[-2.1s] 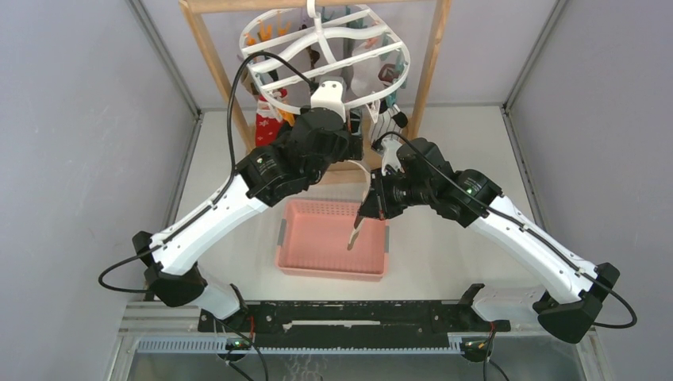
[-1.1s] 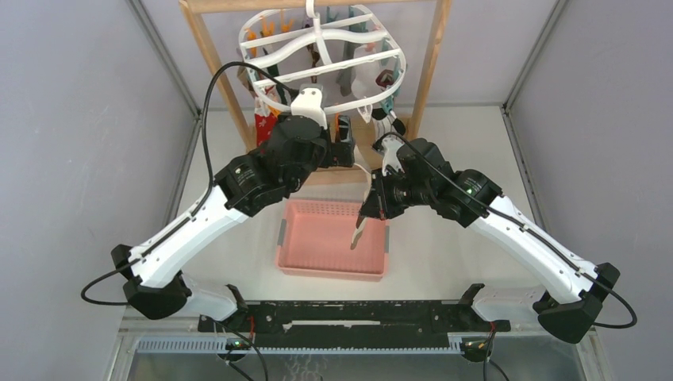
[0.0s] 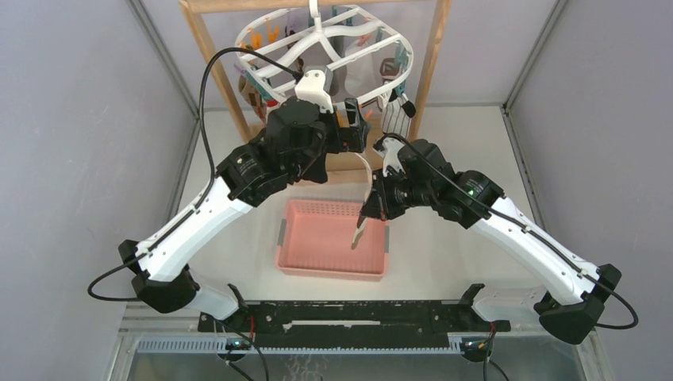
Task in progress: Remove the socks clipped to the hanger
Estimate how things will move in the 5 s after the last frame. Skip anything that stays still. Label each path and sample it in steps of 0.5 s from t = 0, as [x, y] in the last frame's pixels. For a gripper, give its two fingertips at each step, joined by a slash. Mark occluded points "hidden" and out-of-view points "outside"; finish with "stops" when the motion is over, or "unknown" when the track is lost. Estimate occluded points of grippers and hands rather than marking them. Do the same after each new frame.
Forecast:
beige and brown sock: [364, 195] [363, 192] [367, 184] [356, 181] [355, 187] [360, 189] stops
black and white striped sock: [396, 116] [401, 113] [398, 114] [389, 120] [383, 124] [380, 125] stops
orange clip: [367, 115] [371, 113] [364, 115] [349, 120] hidden hidden hidden hidden [334, 119] [338, 117] [337, 113]
robot's left gripper: [331, 121]/[367, 124] [332, 120]/[367, 123] [297, 131]/[330, 131] [295, 140]/[327, 142] [314, 114]/[349, 117] [316, 115]/[350, 120] [312, 116]/[346, 121] [314, 123]/[349, 128] [319, 118]/[354, 121] [329, 118]/[350, 120] [335, 119]/[344, 119]
robot's right gripper: [362, 213]/[362, 213] [359, 217]/[359, 217] [363, 205]/[363, 205] [348, 196]/[348, 196] [351, 200]/[351, 200] [361, 202]/[361, 202] [362, 201]/[362, 201] [361, 202]/[361, 202] [359, 205]/[359, 205] [359, 205]/[359, 205] [363, 215]/[363, 215]

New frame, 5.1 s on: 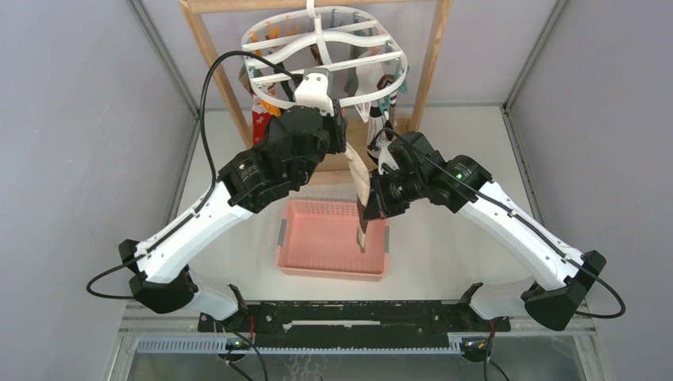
beige and brown sock: [361, 193] [361, 188] [361, 183] [362, 178] [361, 177] [360, 178] [358, 180] [353, 178] [346, 169] [346, 161] [350, 163]
black and white striped sock: [379, 129] [379, 127] [380, 125] [381, 123] [384, 121] [376, 125] [370, 131] [371, 132] [392, 122] stops
orange clip: [336, 113] [334, 112] [332, 112] [330, 112] hidden hidden [320, 115] [330, 121] [340, 118] [347, 115] [348, 117]
robot's left gripper: [335, 118]/[344, 119] [327, 118]/[348, 119] [322, 116]/[350, 117] [320, 113]/[348, 114] [336, 113]/[343, 113] [319, 112]/[350, 111] [297, 121]/[333, 120] [290, 153]/[321, 155] [312, 175]/[339, 180] [319, 183]/[345, 190] [325, 184]/[335, 187]
robot's right gripper: [365, 218]/[365, 218] [367, 221]/[367, 221] [361, 215]/[361, 215] [363, 197]/[363, 197] [363, 198]/[363, 198] [364, 202]/[364, 202] [362, 196]/[362, 196] [352, 192]/[352, 192] [343, 174]/[343, 174] [341, 164]/[341, 164] [347, 164]/[347, 164]

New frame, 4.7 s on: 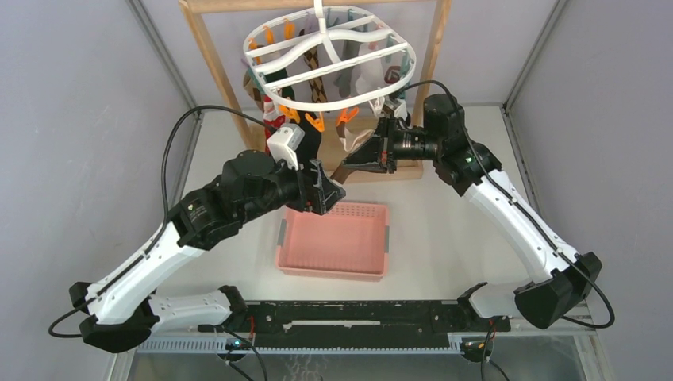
beige and brown sock: [346, 161] [354, 164] [352, 163] [352, 163] [351, 164] [351, 165] [351, 167] [350, 168] [349, 169] [346, 171] [342, 175]
black and white striped sock: [394, 118] [390, 122] [387, 125] [390, 131] [392, 133] [394, 131] [393, 129] [392, 128] [393, 127] stops
orange clip: [347, 116] [349, 119] [346, 122] [344, 121] [343, 122] [344, 123] [344, 124] stops
robot's left gripper: [316, 184]/[343, 191] [336, 186]/[336, 186] [335, 173]/[335, 173] [332, 174]/[332, 174] [330, 167]/[330, 167] [332, 170]/[332, 170] [332, 176]/[332, 176] [331, 178]/[331, 178] [331, 178]/[331, 178] [331, 177]/[331, 177] [316, 187]/[316, 187]
robot's right gripper: [343, 163]/[343, 163] [350, 165]/[351, 166] [366, 141]/[376, 146] [358, 122]/[372, 123] [344, 119]/[360, 119] [340, 123]/[357, 122] [341, 122]/[358, 121] [336, 114]/[353, 113] [342, 112]/[347, 111] [346, 111]/[347, 111] [350, 111]/[351, 110]

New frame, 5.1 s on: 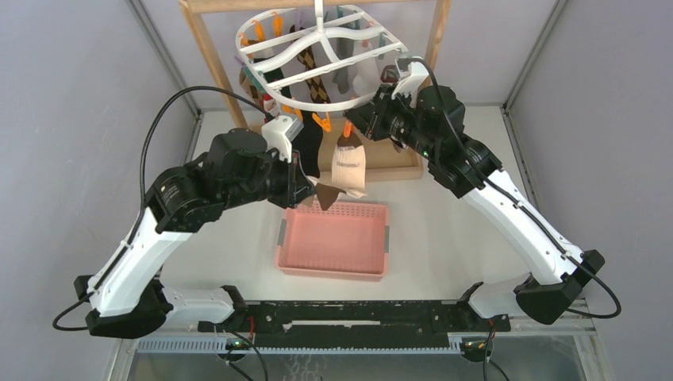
beige and brown sock: [342, 176] [323, 212] [328, 201] [323, 210] [328, 226] [329, 251] stops
black and white striped sock: [395, 122] [397, 122] [397, 122] [393, 125] [387, 128] [386, 129] [381, 131] stops
orange clip: [348, 128] [352, 127] [355, 124] [350, 119] [340, 117] [337, 120] [332, 122] stops
robot's left gripper: [314, 189]/[314, 189] [308, 198]/[308, 198] [317, 193]/[317, 193] [321, 196]/[321, 196] [318, 210]/[320, 211] [308, 215]/[322, 218] [297, 213]/[328, 219] [298, 203]/[330, 208] [296, 204]/[328, 205] [304, 213]/[337, 213] [338, 215]/[371, 220]
robot's right gripper: [350, 111]/[352, 110] [351, 110]/[353, 110] [351, 120]/[367, 118] [363, 140]/[384, 136] [371, 152]/[393, 148] [371, 156]/[394, 152] [370, 157]/[394, 153] [358, 162]/[383, 161] [334, 178]/[359, 176] [351, 196]/[373, 189] [369, 214]/[389, 205]

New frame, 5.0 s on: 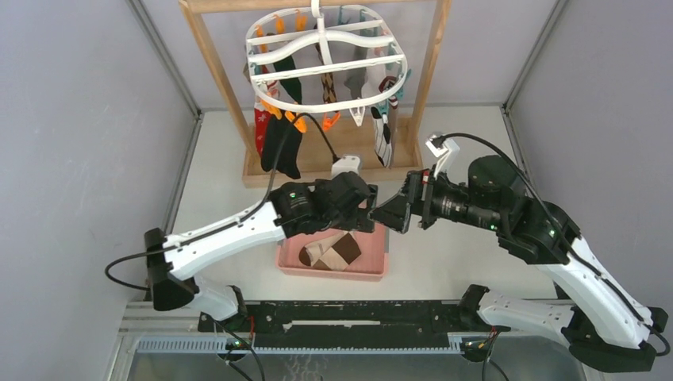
orange clip: [330, 121] [331, 121] [332, 121] [332, 121] [334, 120] [331, 121] [333, 120] [332, 121] [325, 120] [308, 118] [302, 117]
robot's left gripper: [339, 215]/[372, 220] [353, 213]/[386, 222] [368, 197]/[402, 206] [368, 199]/[402, 209] [328, 217]/[362, 225] [305, 230]/[338, 236] [328, 220]/[362, 228] [309, 212]/[344, 219] [290, 212]/[325, 217] [286, 204]/[320, 207] [321, 175]/[353, 181]
robot's right gripper: [369, 214]/[390, 205] [382, 218]/[404, 208] [394, 213]/[417, 204] [397, 215]/[421, 207] [394, 192]/[420, 185] [401, 188]/[425, 184] [416, 204]/[441, 203] [401, 159]/[427, 161] [367, 139]/[390, 138] [361, 139]/[379, 138] [392, 145]/[392, 145]

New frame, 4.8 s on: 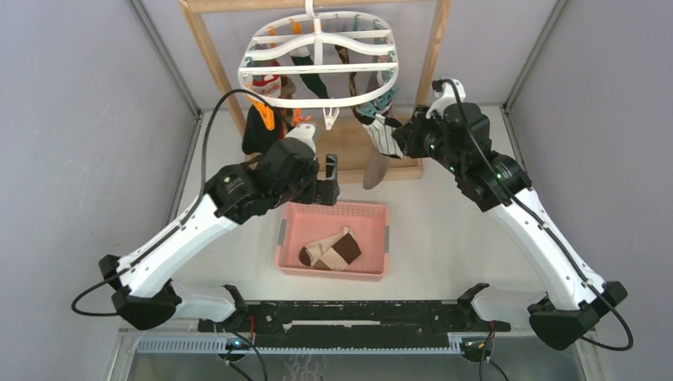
black and white striped sock: [381, 132] [378, 141] [375, 150] [371, 160] [367, 157] [366, 156] [363, 151] [359, 142] stops
orange clip: [300, 117] [304, 118] [309, 119] [312, 117] [305, 116] [307, 114] [308, 109] [306, 103] [307, 105] [310, 108] [313, 111]
robot's left gripper: [303, 185]/[337, 190] [334, 171]/[364, 177] [347, 174]/[373, 181] [355, 185]/[377, 194] [364, 184]/[386, 192] [373, 190]/[379, 192] [365, 180]/[365, 180] [353, 172]/[353, 172] [348, 170]/[348, 170] stops
robot's right gripper: [394, 134]/[395, 133] [386, 151]/[386, 151] [377, 156]/[377, 156] [374, 156]/[374, 156] [372, 155]/[372, 155] [371, 156]/[371, 156] [374, 157]/[377, 157] [382, 140]/[401, 139] [370, 114]/[397, 111] [363, 104]/[391, 100] [359, 101]/[387, 96]

